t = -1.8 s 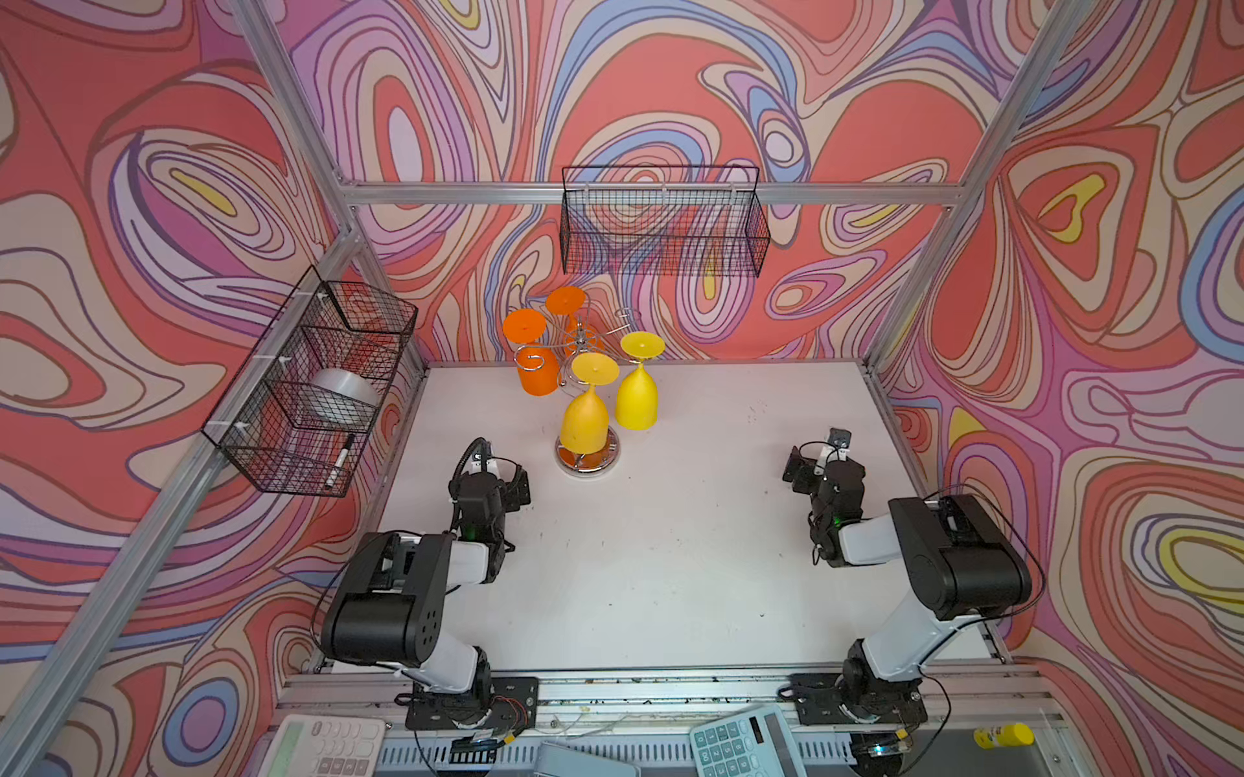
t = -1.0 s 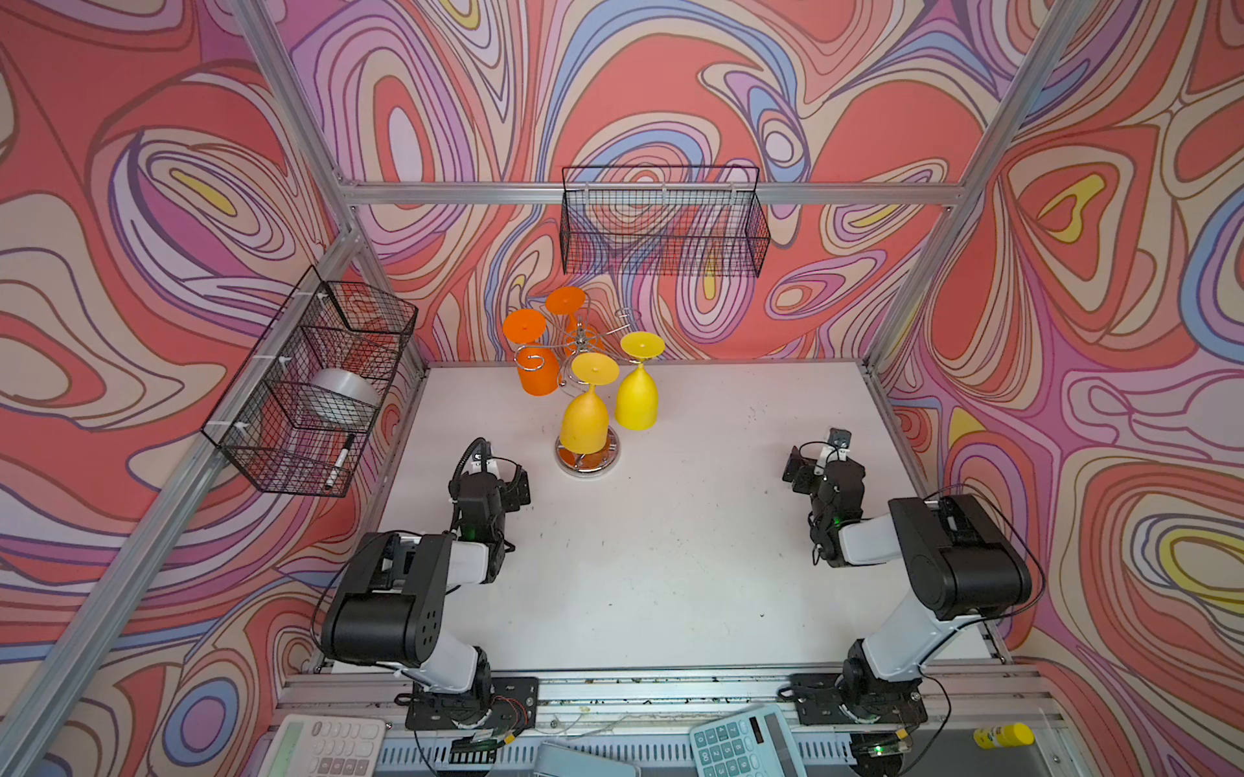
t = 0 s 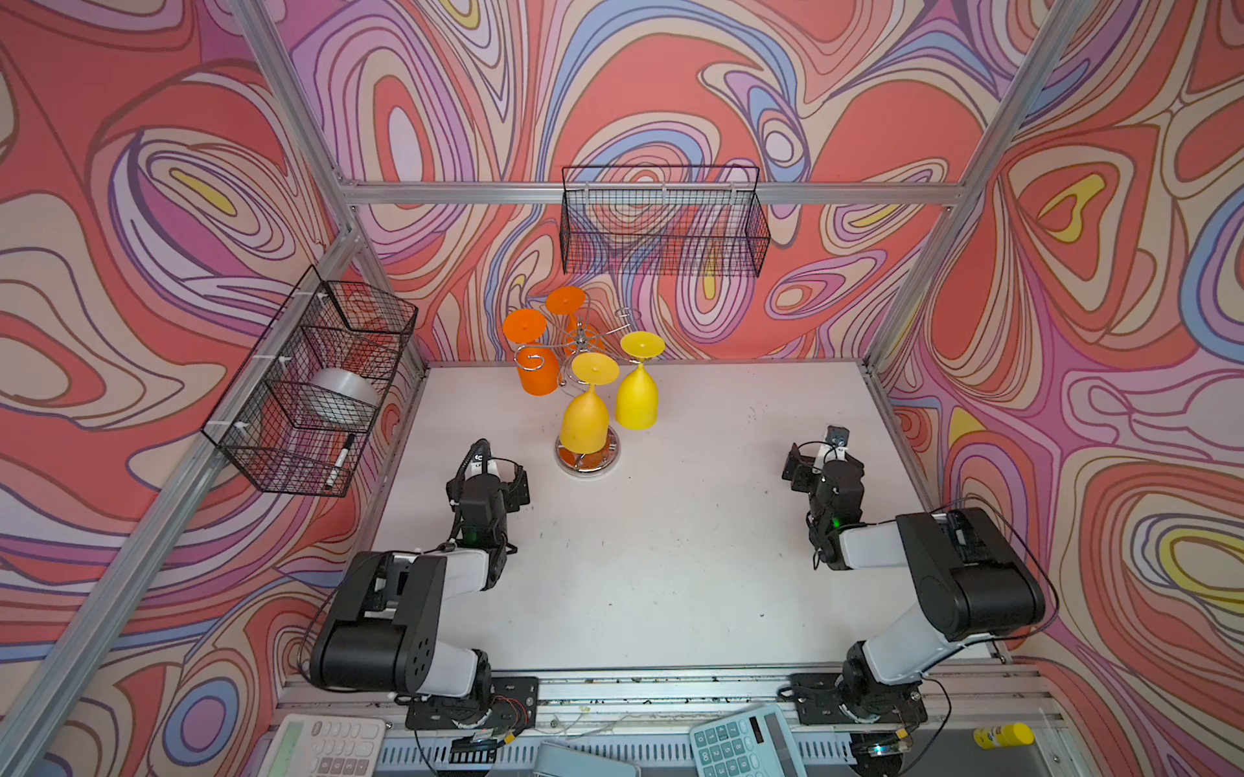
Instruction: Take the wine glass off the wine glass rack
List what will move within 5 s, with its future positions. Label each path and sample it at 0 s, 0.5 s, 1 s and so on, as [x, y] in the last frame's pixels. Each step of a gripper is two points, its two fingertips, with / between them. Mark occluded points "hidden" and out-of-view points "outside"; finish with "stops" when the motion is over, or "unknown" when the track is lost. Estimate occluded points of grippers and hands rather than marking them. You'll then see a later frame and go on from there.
robot's left gripper: [465, 473]/[513, 467] [431, 435]/[482, 418] [426, 439]/[481, 418] [499, 461]/[538, 438] [541, 464]/[555, 428] [540, 451]/[546, 415] [537, 447]/[540, 410] [533, 447]/[534, 409] stops
robot's right gripper: [793, 446]/[837, 453] [805, 408]/[854, 420] [776, 375]/[822, 386] [715, 333]/[732, 352] [674, 326]/[679, 349] [665, 333]/[667, 352] [664, 334]/[665, 349] [663, 336]/[663, 349] [658, 341]/[658, 349] stops

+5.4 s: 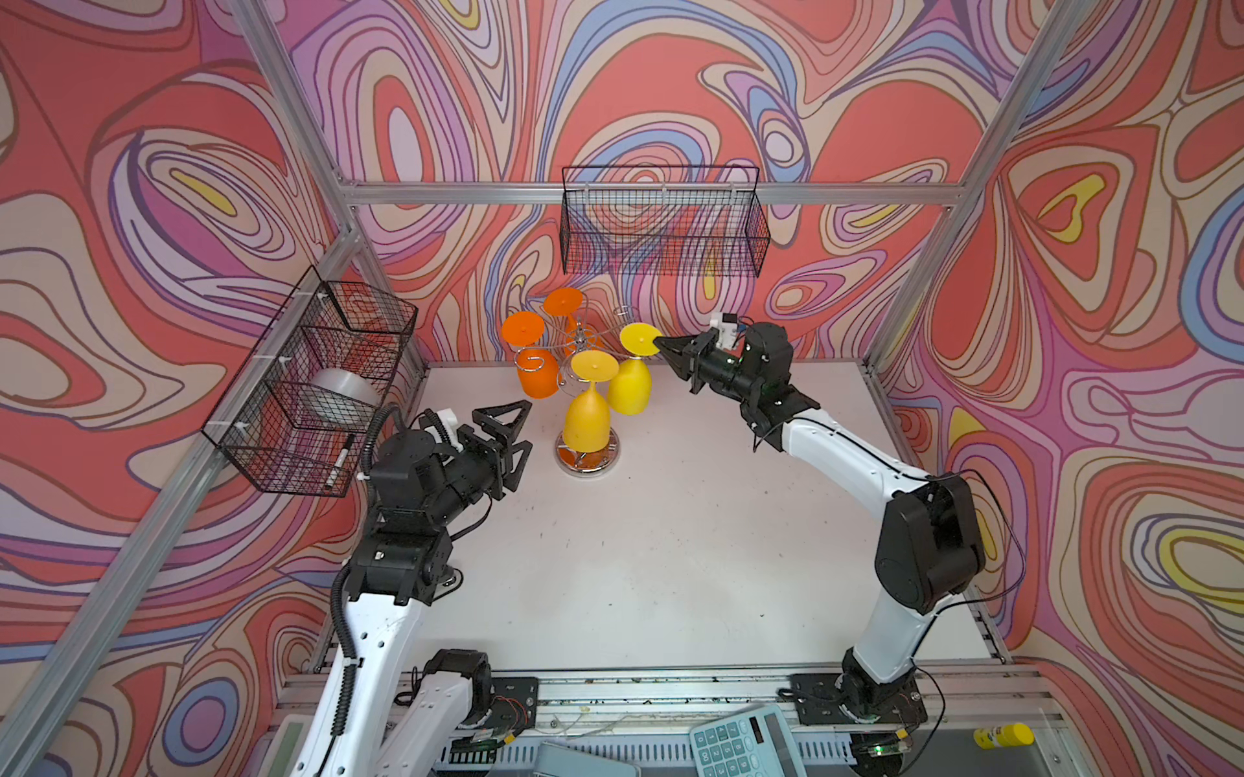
yellow wine glass: [634, 371] [638, 375] [641, 374] [639, 380] [633, 375] [627, 374] [623, 382] [618, 388] stops
amber-yellow wine glass: [589, 406] [586, 405] [585, 403] [580, 403] [575, 404] [569, 403] [561, 402] stops
orange wine glass: [533, 355] [534, 357] [536, 359] [537, 355] [535, 354] [537, 352] [541, 348] [545, 345] stops
orange wine glass: [573, 330] [578, 331] [583, 333] [587, 332] [588, 331] [589, 332] [593, 332] stops
robot's right gripper: [655, 340]/[655, 340] [660, 338]/[660, 338] [659, 343]/[659, 343] [653, 345]/[653, 345] [648, 342]/[648, 342] [639, 340]/[639, 340] [634, 350]/[634, 350] [630, 353]/[630, 353] [628, 357]/[628, 357] [629, 369]/[629, 369] [628, 369]/[628, 369]

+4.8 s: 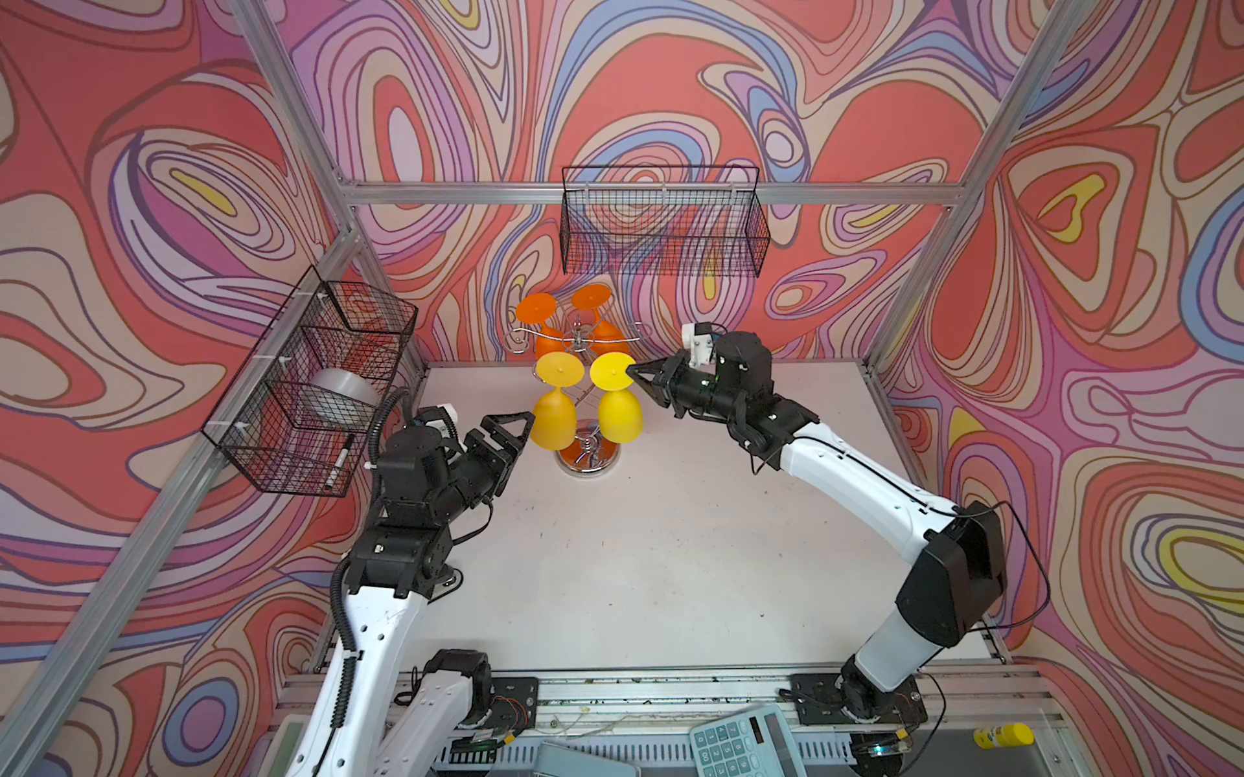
yellow wine glass: [618, 400] [616, 387] [612, 385] [602, 392] [595, 390] [603, 383] [632, 391] [662, 400] [695, 414] [735, 419] [734, 406]
robot's left gripper: [517, 448]/[531, 417] [518, 448]/[532, 418] [518, 448]/[532, 418] [518, 448]/[532, 419] [519, 450]/[533, 420] [518, 450]/[532, 421] [518, 451]/[532, 421] [518, 453]/[532, 424] [554, 472]/[570, 452] [627, 502]/[653, 496] [660, 486]/[686, 481]
robot's right gripper: [628, 369]/[628, 369] [628, 355]/[628, 355] [625, 352]/[625, 352] [613, 358]/[613, 358] [604, 356]/[604, 356] [613, 350]/[613, 350] [642, 337]/[642, 337] [665, 356]/[665, 356] [712, 383]/[712, 383] [764, 388]/[764, 388] [775, 375]/[775, 375]

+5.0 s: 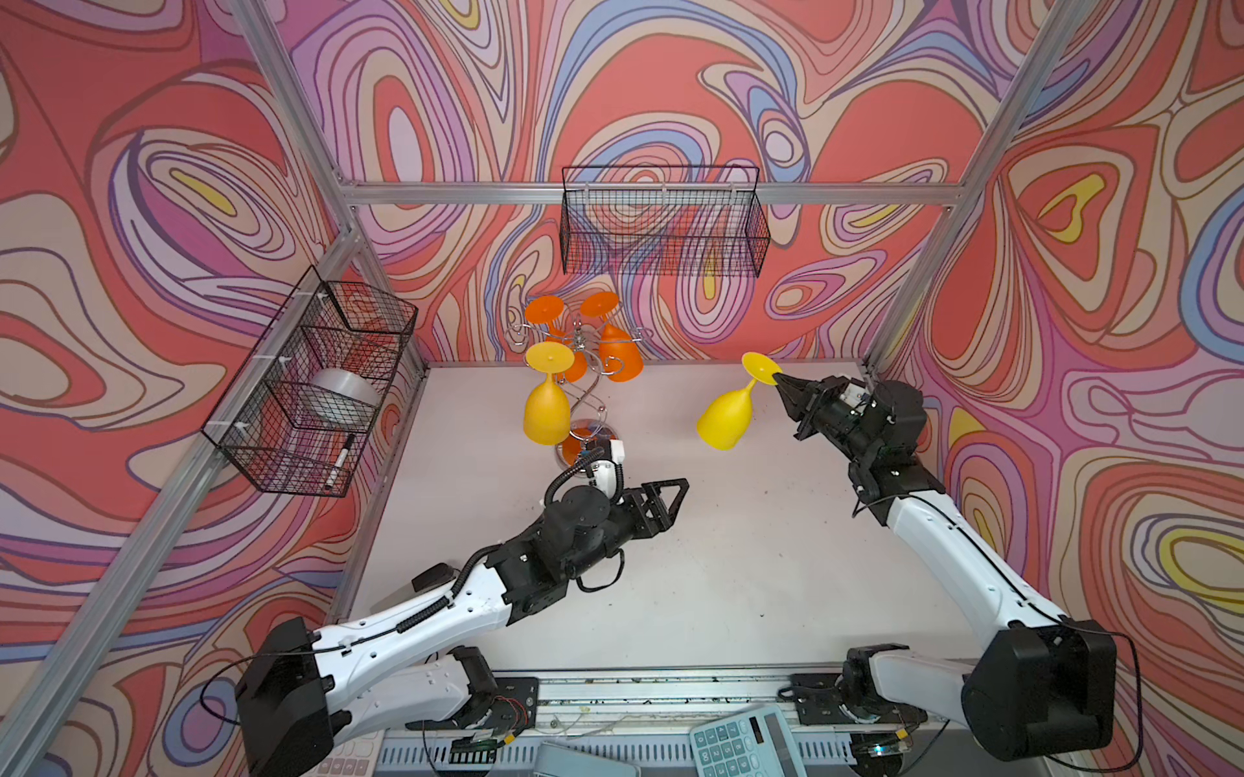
yellow wine glass: [735, 406] [730, 404] [737, 400] [747, 397] [756, 398] [764, 393] [779, 382] [790, 374] stops
robot's left gripper: [659, 489]/[685, 483] [686, 466]/[705, 457] [699, 453]/[715, 444] [706, 435]/[719, 427] [717, 422]/[728, 415] [726, 414]/[736, 408] [730, 404]/[738, 398] [731, 405]/[739, 398] [744, 393]/[750, 387] [757, 384]/[761, 378] [763, 381]/[765, 378]
robot's right gripper: [775, 375]/[775, 375] [777, 378]/[777, 378] [787, 374]/[787, 374] [800, 372]/[800, 372] [808, 372]/[808, 372] [813, 371]/[813, 371] [833, 359]/[833, 359] [850, 350]/[850, 350] stops

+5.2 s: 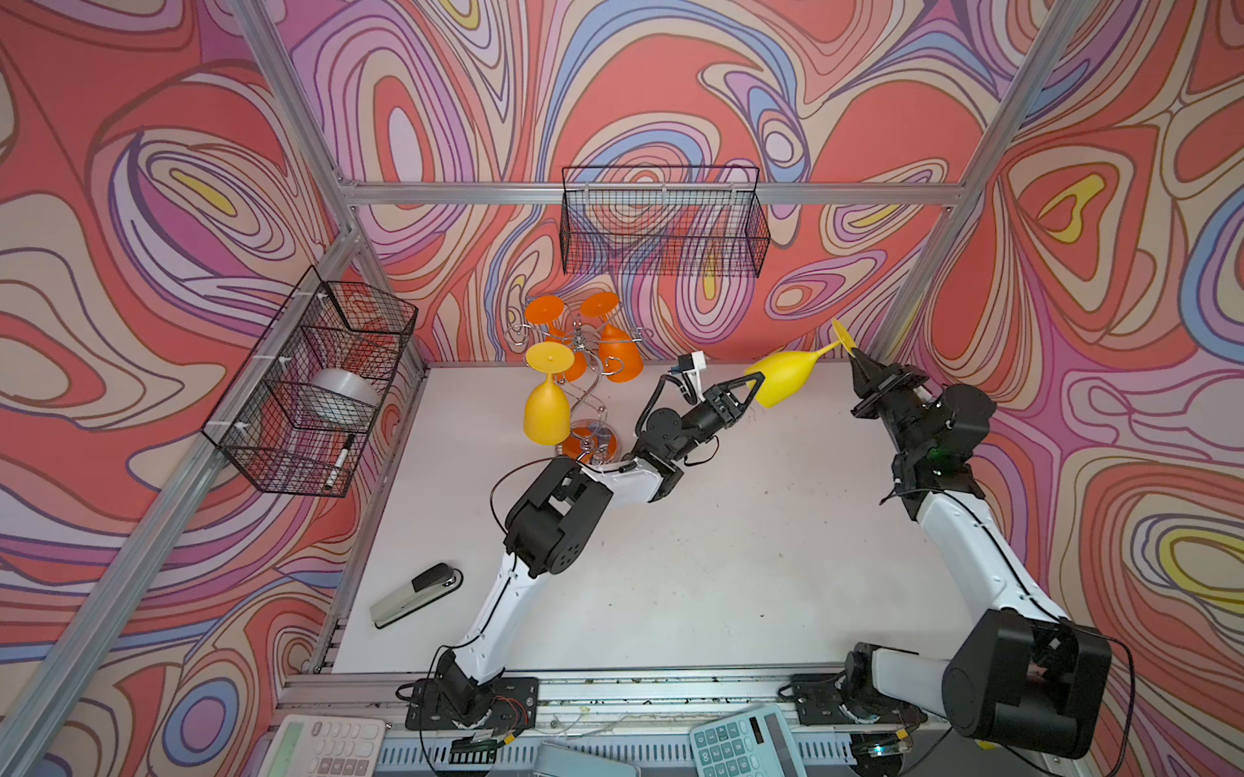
yellow wine glass: [793, 369] [778, 378] [757, 395] [749, 411] [748, 426] [746, 441] [715, 462] [686, 475] [661, 479] [635, 493] [611, 513]
robot's left gripper: [763, 379]/[764, 378] [762, 381]/[762, 381] [740, 394]/[741, 394] [754, 424]/[754, 423] [796, 412]/[797, 412] [763, 435]/[764, 435] [720, 466]/[720, 466] [708, 471]/[709, 471] [689, 480]/[689, 480] [654, 491]/[654, 492] [632, 511]/[632, 511]
robot's right gripper: [852, 350]/[852, 350] [866, 340]/[840, 363] [848, 371]/[824, 397] [880, 339]/[876, 377] [880, 367]/[914, 401] [891, 384]/[935, 414] [887, 390]/[931, 419] [881, 393]/[923, 419] [876, 392]/[916, 418] [864, 392]/[904, 416] [819, 395]/[862, 412]

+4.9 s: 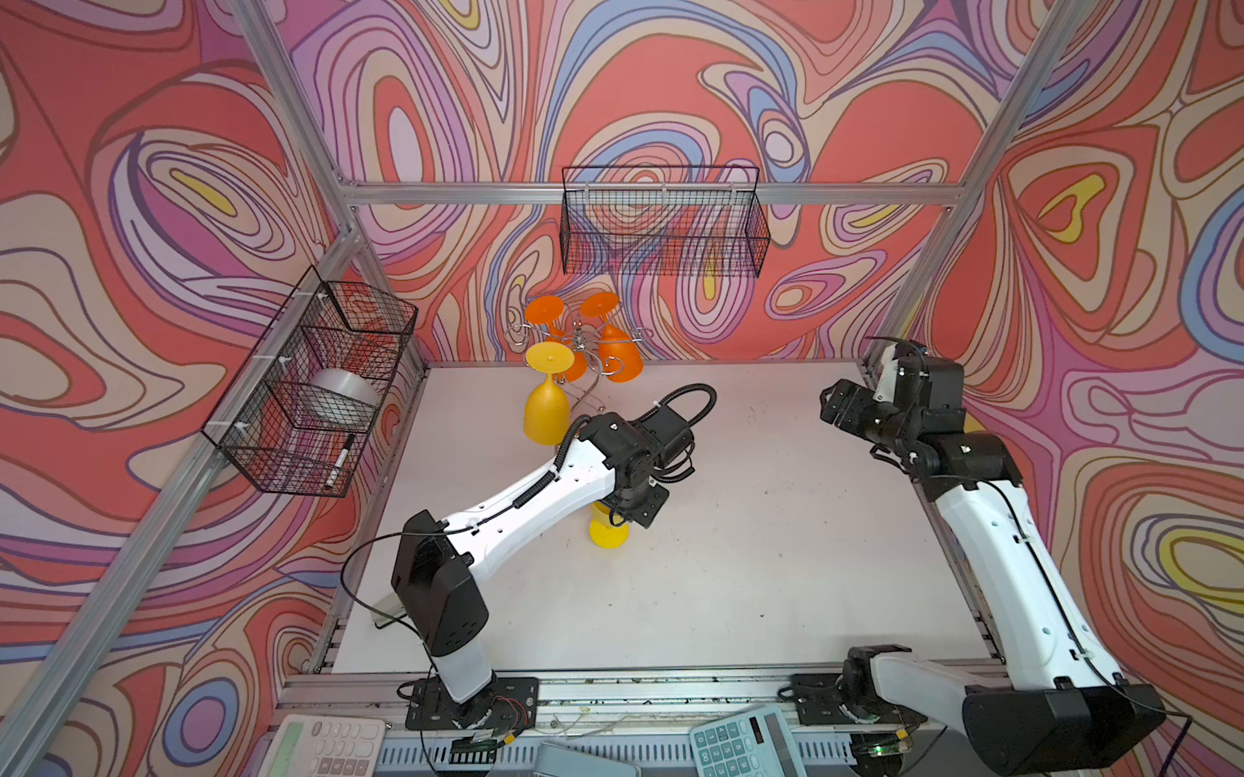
robot's left gripper: [634, 509]/[634, 509] [633, 510]/[633, 510] [630, 509]/[636, 513] [626, 482]/[653, 498] [620, 433]/[661, 453] [516, 400]/[562, 392] [510, 405]/[528, 378] [506, 394]/[517, 371] [505, 401]/[514, 376] [502, 407]/[513, 380] [506, 413]/[517, 387]
robot's right gripper: [824, 394]/[867, 412] [813, 395]/[857, 412] [810, 396]/[853, 413] [806, 396]/[850, 413] [789, 383]/[834, 397] [672, 381]/[712, 389] [624, 389]/[652, 402] [569, 401]/[585, 420] [556, 391]/[562, 412] [561, 378]/[563, 399] [555, 369]/[555, 386]

